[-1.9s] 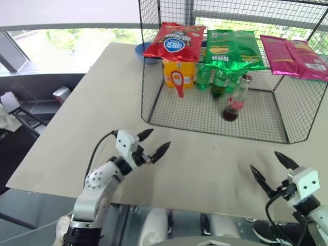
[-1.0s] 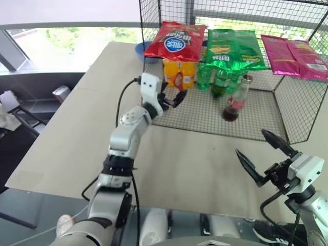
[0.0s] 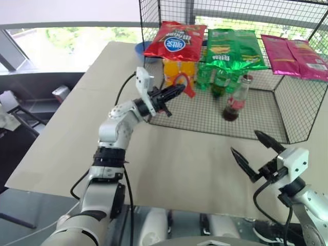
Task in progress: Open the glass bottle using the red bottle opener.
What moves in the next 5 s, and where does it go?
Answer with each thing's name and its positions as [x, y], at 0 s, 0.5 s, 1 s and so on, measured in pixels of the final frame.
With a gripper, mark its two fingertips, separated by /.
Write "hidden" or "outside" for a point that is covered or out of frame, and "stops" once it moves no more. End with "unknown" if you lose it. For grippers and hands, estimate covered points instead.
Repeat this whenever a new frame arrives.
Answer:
red bottle opener: [184, 85] [195, 107] [199, 121] [214, 122] [251, 125] [269, 126] [272, 128] [274, 129] [273, 129] [271, 127] [268, 124]
glass cola bottle: [237, 99] [237, 99] [237, 99] [237, 99] [238, 99] [238, 99] [237, 98] [237, 98] [237, 98] [238, 99] [247, 99]
red bottle cap: [248, 77] [248, 77] [249, 77] [249, 77] [249, 77] [250, 77] [247, 76] [248, 75] [248, 77] [249, 78] [258, 78]
left gripper: [183, 85]/[186, 87] [195, 107]/[197, 110] [200, 121]/[201, 124] [203, 114]/[209, 128] [219, 100]/[231, 117] [231, 93]/[244, 107] [232, 92]/[244, 103] [233, 91]/[244, 103] [234, 91]/[245, 101] [236, 91]/[246, 102] [243, 90]/[255, 103]
right gripper: [231, 147]/[254, 130] [210, 139]/[224, 125] [199, 137]/[206, 127] [211, 137]/[218, 132] [243, 138]/[250, 135] [258, 138]/[266, 137] [261, 140]/[269, 140] [262, 141]/[271, 141] [261, 141]/[270, 141] [259, 139]/[268, 138] [257, 136]/[265, 135]

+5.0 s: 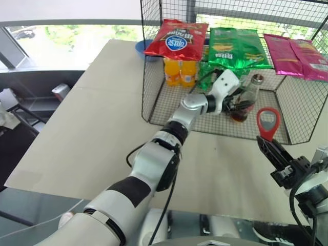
red bottle opener: [268, 124] [264, 126] [254, 126] [244, 126] [234, 124] [222, 119] [218, 118] [215, 120] [213, 122] stops
glass cola bottle: [247, 99] [225, 119] [207, 131] [196, 138] stops
red bottle cap: [258, 78] [231, 98] [212, 112] [201, 120] [201, 119] [200, 120] [201, 120] [201, 120] [200, 121] [198, 122] [198, 122]
left gripper: [243, 90]/[255, 103] [225, 108]/[231, 125] [205, 118]/[211, 140] [194, 124]/[200, 147] [195, 126]/[203, 143] [195, 123]/[205, 146] [196, 121]/[206, 146] [196, 122]/[205, 144] [196, 123]/[204, 140] stops
right gripper: [257, 136]/[265, 135] [254, 138]/[262, 137] [246, 139]/[255, 137] [238, 138]/[247, 136] [231, 136]/[239, 132] [224, 127]/[229, 122] [220, 124]/[224, 119] [218, 126]/[222, 120] [217, 128]/[221, 121] stops

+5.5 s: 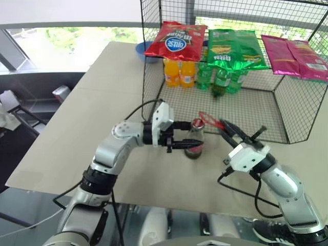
red bottle opener: [212, 120] [209, 120] [203, 122] [199, 121] [203, 121] [204, 119] [223, 92] [230, 132] [234, 150] [235, 152] [235, 153]
left gripper: [193, 126]/[204, 142] [192, 125]/[202, 141] [190, 124]/[201, 140] [188, 124]/[199, 139] [191, 124]/[201, 139] [193, 124]/[204, 139] [193, 124]/[204, 140] [194, 124]/[204, 140] [194, 124]/[205, 139] [194, 117]/[201, 140] [154, 121]/[167, 135]
right gripper: [218, 127]/[220, 119] [215, 127]/[218, 119] [209, 129]/[212, 121] [206, 128]/[209, 119] [212, 126]/[213, 117] [216, 120]/[215, 110] [233, 100]/[235, 90] [232, 143]/[238, 139] [234, 156]/[251, 148] [227, 142]/[247, 129] [238, 151]/[259, 136]

